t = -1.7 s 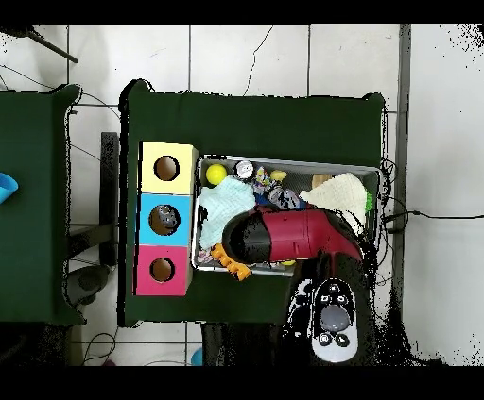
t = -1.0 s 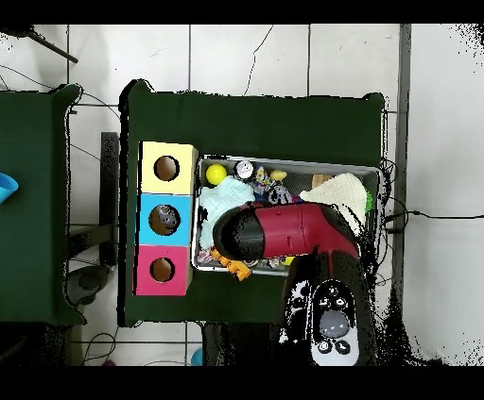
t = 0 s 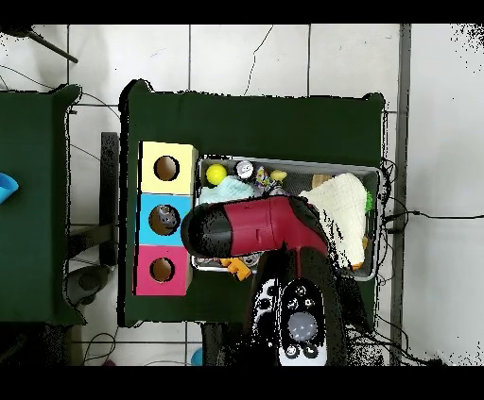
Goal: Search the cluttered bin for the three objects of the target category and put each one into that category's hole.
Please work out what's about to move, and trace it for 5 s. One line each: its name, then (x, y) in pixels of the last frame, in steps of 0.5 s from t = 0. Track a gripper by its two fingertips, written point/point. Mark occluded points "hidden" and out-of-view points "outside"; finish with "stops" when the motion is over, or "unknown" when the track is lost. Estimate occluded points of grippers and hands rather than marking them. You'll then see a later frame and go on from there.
gripper: (251, 214)/(254, 214) (243, 220)/(247, 221) (230, 223)/(234, 223) (211, 218)/(214, 219) (191, 213)/(195, 213) (175, 209)/(178, 209) (171, 210)/(175, 210) (167, 211)/(171, 211) (158, 212)/(162, 212) (150, 213)/(154, 213) (148, 213)/(152, 213)

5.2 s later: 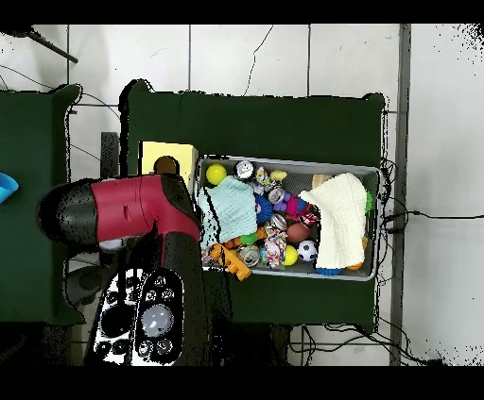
gripper: (149, 214)/(153, 214) (152, 215)/(156, 215) (154, 213)/(158, 213) (154, 212)/(157, 212) (154, 212)/(157, 213) (153, 210)/(157, 210) (155, 212)/(158, 212) (158, 220)/(162, 220) (159, 221)/(163, 222) (157, 222)/(161, 223) (151, 225)/(155, 225)

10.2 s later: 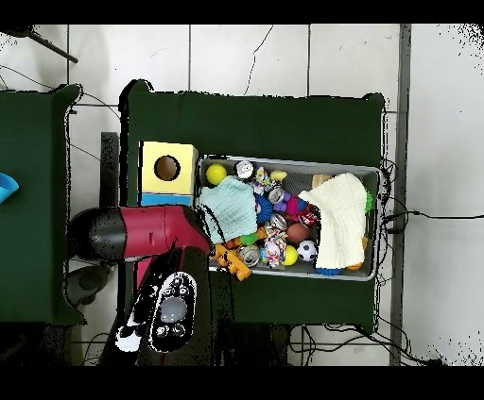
gripper: (157, 225)/(161, 225) (158, 225)/(161, 225) (159, 225)/(163, 225) (160, 224)/(163, 225) (160, 224)/(163, 225) (159, 224)/(163, 224) (160, 224)/(163, 224) (160, 224)/(163, 224) (161, 222)/(174, 223) (166, 214)/(181, 215) (166, 214)/(181, 215)

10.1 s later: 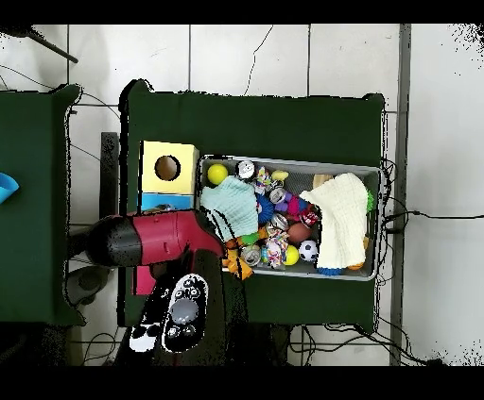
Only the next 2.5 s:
gripper: (166, 215)/(181, 216) (173, 216)/(188, 218) (175, 215)/(190, 217) (183, 214)/(199, 216) (186, 215)/(201, 218) (180, 218)/(195, 220)

